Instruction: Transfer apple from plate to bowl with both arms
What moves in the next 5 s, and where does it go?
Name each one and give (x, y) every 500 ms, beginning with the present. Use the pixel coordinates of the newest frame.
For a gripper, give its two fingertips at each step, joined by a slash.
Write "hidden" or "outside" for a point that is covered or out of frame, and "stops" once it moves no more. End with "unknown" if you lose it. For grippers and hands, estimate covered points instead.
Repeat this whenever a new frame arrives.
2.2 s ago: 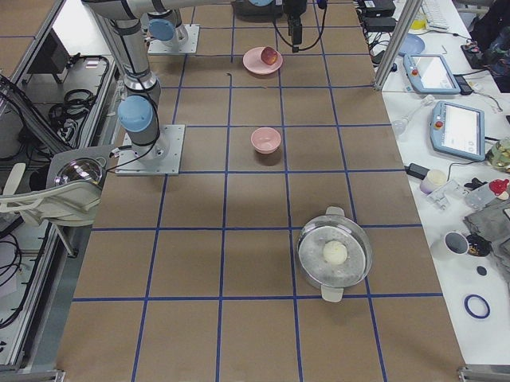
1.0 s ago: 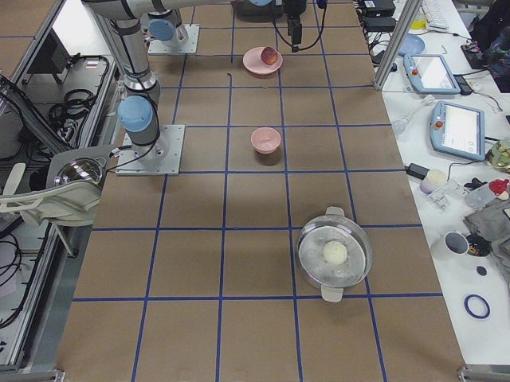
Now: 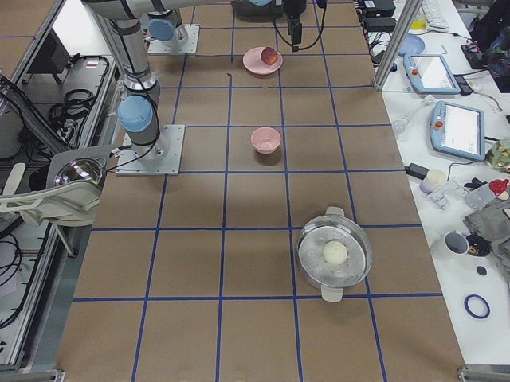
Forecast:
small pink bowl: (265, 140) (265, 140) (265, 140) (265, 140) (265, 140) (265, 140) (266, 137) (267, 130) (267, 122) (265, 112) (264, 102)
right gripper: (295, 52)/(295, 48) (295, 52)/(295, 48) (293, 73)/(293, 68) (291, 96)/(291, 90) (284, 120)/(285, 114) (271, 145)/(272, 138) (265, 153)/(267, 146) (267, 143)/(267, 139) (269, 132)/(269, 129) (271, 120)/(271, 116) (272, 108)/(272, 104)
left gripper: outside outside outside outside outside (276, 47)/(263, 38) (276, 51)/(264, 42) (276, 58)/(265, 49) (276, 60)/(266, 51) (277, 58)/(268, 49) (278, 56)/(270, 47)

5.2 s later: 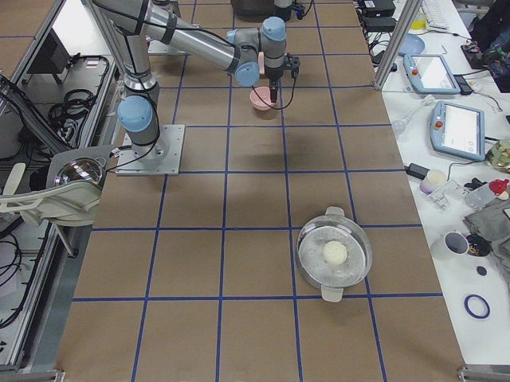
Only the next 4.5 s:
red apple: hidden hidden (268, 80) (262, 90) (263, 94) stops
right gripper: (273, 103)/(273, 98) (282, 73)/(282, 68) (281, 48)/(281, 43) (282, 61)/(283, 55) (284, 59)/(284, 54) (285, 57)/(286, 52) stops
left gripper: (278, 55)/(271, 46) (277, 67)/(270, 59) (273, 84)/(267, 76) (266, 94)/(262, 86) (267, 91)/(264, 82) (269, 88)/(265, 77) outside outside outside outside

